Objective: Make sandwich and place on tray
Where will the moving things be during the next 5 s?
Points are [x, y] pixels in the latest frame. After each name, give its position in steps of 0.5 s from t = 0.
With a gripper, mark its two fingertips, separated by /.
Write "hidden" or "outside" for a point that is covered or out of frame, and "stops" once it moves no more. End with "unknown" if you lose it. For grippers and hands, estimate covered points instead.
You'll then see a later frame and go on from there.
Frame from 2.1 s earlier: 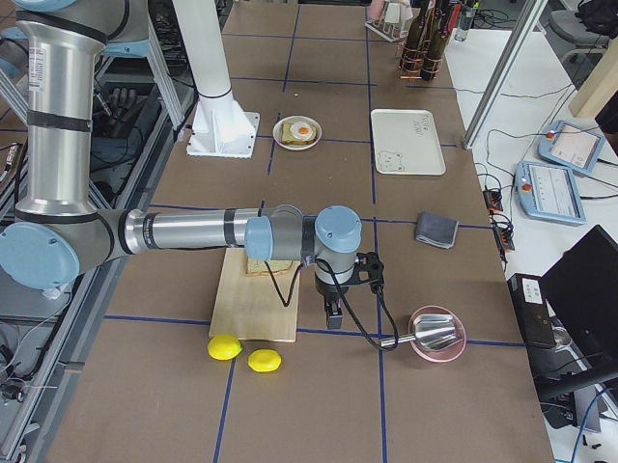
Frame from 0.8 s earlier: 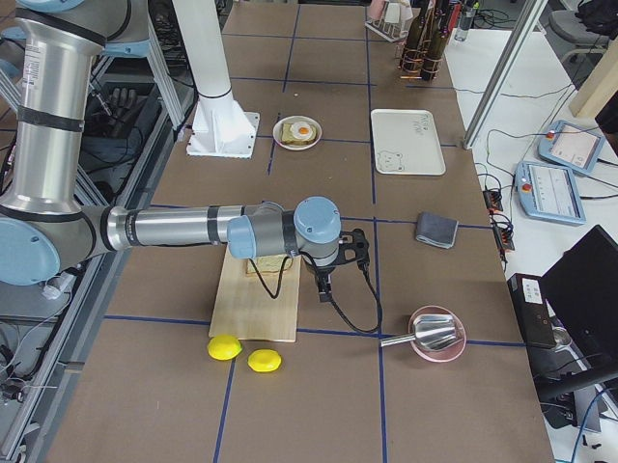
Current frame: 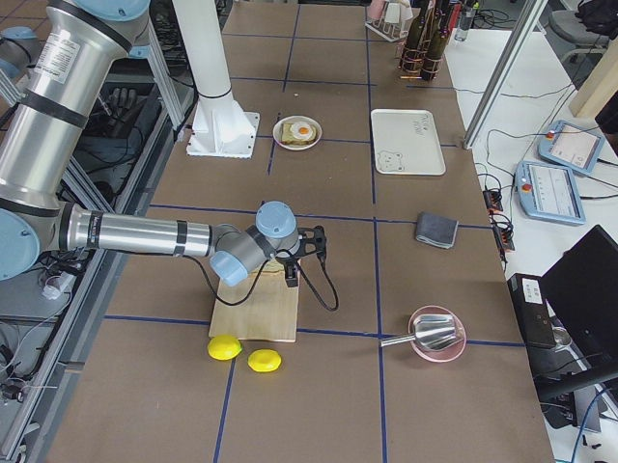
robot's right gripper: [293, 251]/[295, 280] [285, 254]/[286, 280] [278, 259]/[279, 278] [276, 261]/[277, 278] [276, 265]/[277, 274] [277, 269]/[277, 270] [277, 260]/[277, 262] [290, 231]/[291, 232] [316, 188]/[317, 189] [324, 145]/[324, 146] [309, 126]/[309, 127]

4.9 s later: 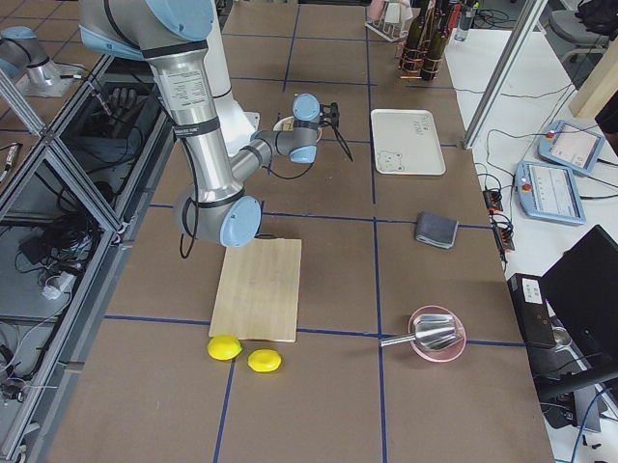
robot's left gripper: outside outside/[341, 0] outside/[341, 0] outside outside [365, 13]/[357, 18] [347, 57]/[340, 60] [320, 93]/[314, 98] [308, 113]/[306, 117] [304, 119]/[303, 121] [304, 122]/[303, 123]
robot's right gripper: [313, 127]/[313, 128] [303, 129]/[303, 130] [310, 131]/[310, 142] [341, 143]/[340, 164] [360, 186]/[366, 208] [351, 253]/[363, 280] [318, 289]/[327, 322] [314, 292]/[322, 325] stops

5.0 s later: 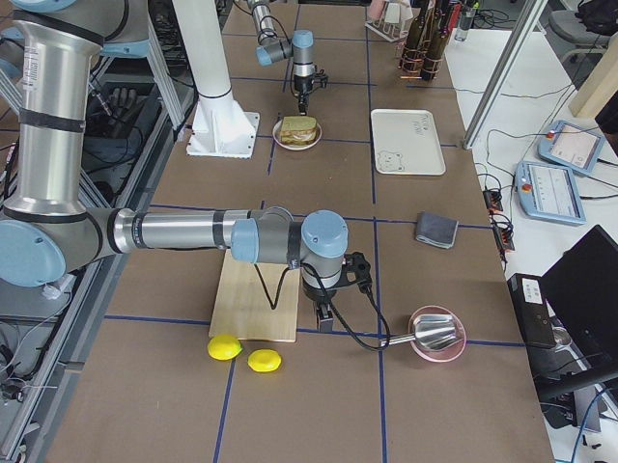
plain bread slice: [298, 124] [312, 118] [325, 111] [353, 114] [384, 120] [407, 127] [408, 134] stops
white round plate: [297, 133] [311, 127] [324, 120] [352, 123] [384, 129] [407, 135] [408, 141] stops
bread slice with fried egg: [298, 133] [312, 127] [325, 120] [353, 123] [384, 128] [407, 134] [408, 141] stops
robot's left gripper: [304, 122]/[303, 123] [304, 121]/[304, 121] [325, 108]/[325, 109] [355, 101]/[355, 101] [387, 107]/[387, 107] [403, 119]/[403, 119] [406, 116]/[407, 121] [410, 92]/[411, 101] [397, 56]/[393, 65] [380, 19]/[373, 28] outside

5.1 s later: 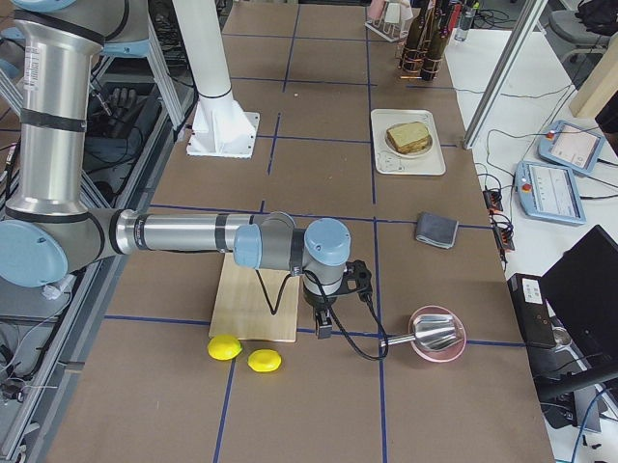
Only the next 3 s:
robot's right gripper: [314, 298]/[320, 332] [315, 298]/[322, 332] [325, 299]/[334, 333] [324, 295]/[331, 329] [332, 286]/[340, 319] [331, 290]/[339, 324] [328, 297]/[334, 331]

